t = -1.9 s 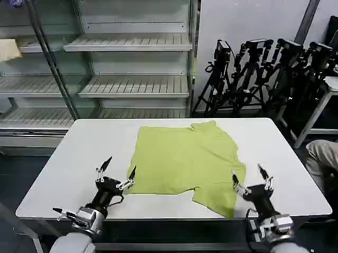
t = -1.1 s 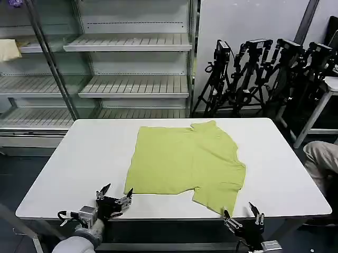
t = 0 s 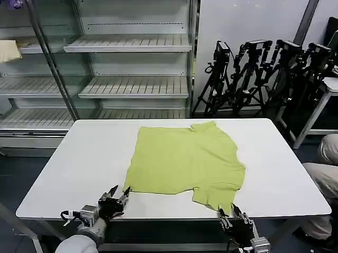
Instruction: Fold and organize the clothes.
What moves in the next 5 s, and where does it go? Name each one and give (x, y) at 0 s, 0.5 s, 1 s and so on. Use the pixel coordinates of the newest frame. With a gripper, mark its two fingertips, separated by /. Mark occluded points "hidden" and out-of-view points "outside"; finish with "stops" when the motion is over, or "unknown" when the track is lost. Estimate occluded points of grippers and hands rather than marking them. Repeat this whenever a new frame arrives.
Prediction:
lime green t-shirt: (187, 164) (187, 163) (187, 157) (186, 152) (186, 148) (186, 148) (186, 149) (186, 149) (186, 149) (184, 152) (185, 167)
robot's left gripper: (123, 189)/(123, 189) (126, 185)/(127, 185) (130, 166)/(130, 167) (133, 153)/(133, 153) (129, 150)/(137, 150) (120, 149)/(136, 150) (121, 160)/(138, 162) (131, 165)/(131, 165) (131, 166)/(131, 166) (127, 172)/(127, 172) (123, 186)/(123, 186)
robot's right gripper: (226, 209)/(226, 209) (226, 206)/(226, 206) (229, 181)/(229, 181) (223, 157)/(223, 157) (217, 152)/(227, 150) (219, 152)/(236, 149) (240, 166)/(241, 166) (242, 174)/(242, 174) (238, 173)/(238, 173) (238, 178)/(238, 178) (247, 195)/(247, 195)

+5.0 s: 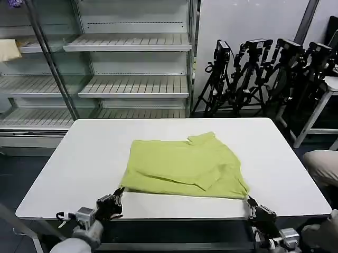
lime green t-shirt: (185, 167) (186, 173) (186, 173) (186, 173) (186, 173) (186, 173) (186, 173) (186, 173) (186, 173) (185, 173) (184, 177)
robot's left gripper: (123, 186)/(123, 186) (109, 186)/(130, 192) (118, 165)/(137, 170) (126, 147)/(143, 150) (125, 138)/(141, 140) (124, 140)/(139, 142) (132, 145)/(132, 145) (134, 146)/(135, 146) (135, 144)/(135, 144) (131, 144)/(131, 144) (129, 152)/(129, 152)
robot's right gripper: (247, 195)/(247, 195) (246, 198)/(268, 193) (242, 165)/(262, 164) (219, 142)/(236, 141) (211, 132)/(227, 131) (209, 133)/(224, 133) (215, 137)/(215, 137) (212, 139)/(212, 139) (214, 137)/(214, 137) (217, 138)/(217, 138) (222, 149)/(222, 149)

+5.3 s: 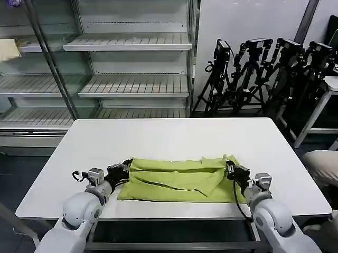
lime green t-shirt: (184, 180) (185, 182) (186, 183) (186, 183) (186, 183) (186, 183) (177, 181) (156, 178) (152, 176) (164, 178) (168, 178)
robot's left gripper: (131, 157)/(131, 157) (131, 165)/(131, 165) (118, 163)/(136, 167) (118, 171)/(136, 172) (130, 173)/(131, 173) (132, 176)/(133, 176) (130, 173)/(130, 173) (95, 153)/(95, 153) (120, 153)/(120, 153) (160, 162)/(160, 162) (183, 164)/(183, 164)
robot's right gripper: (226, 158)/(226, 158) (228, 170)/(228, 170) (225, 171)/(243, 169) (233, 171)/(252, 168) (237, 174)/(257, 171) (239, 175)/(258, 172) (238, 175)/(258, 172) (236, 175)/(256, 172) (238, 175)/(258, 172) (240, 175)/(260, 172) (242, 175)/(263, 172)

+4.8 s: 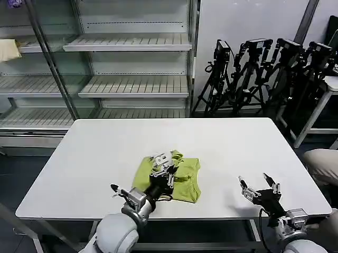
lime green t-shirt: (167, 178) (170, 178) (170, 178) (170, 178) (170, 179) (171, 179) (171, 179) (171, 179) (146, 173) (121, 167) (111, 162)
robot's left gripper: (176, 164)/(176, 164) (189, 164)/(189, 164) (190, 162)/(190, 162) (182, 156)/(199, 164) (178, 142)/(196, 150) (139, 151)/(156, 155) (139, 167)/(155, 169) (148, 171)/(148, 171) (150, 171)/(150, 171) (109, 158)/(109, 158) (71, 133)/(71, 133)

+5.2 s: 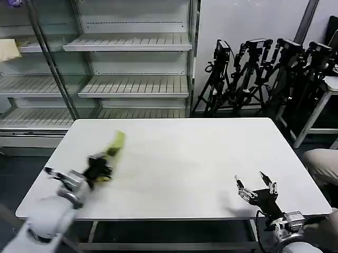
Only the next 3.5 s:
lime green t-shirt: (107, 161) (143, 172) (161, 173) (170, 173) stops
robot's left gripper: (108, 143)/(108, 143) (166, 164)/(166, 164) (173, 153)/(191, 160) (186, 145)/(205, 151) (131, 124)/(149, 131) (108, 141)/(127, 148) (105, 142)/(124, 150) (104, 136)/(123, 145)
robot's right gripper: (237, 174)/(257, 171) (240, 174)/(261, 170) (247, 168)/(269, 164) (249, 164)/(270, 160) (239, 158)/(260, 154) (230, 156)/(250, 151) (231, 154)/(251, 149) (232, 152)/(253, 147)

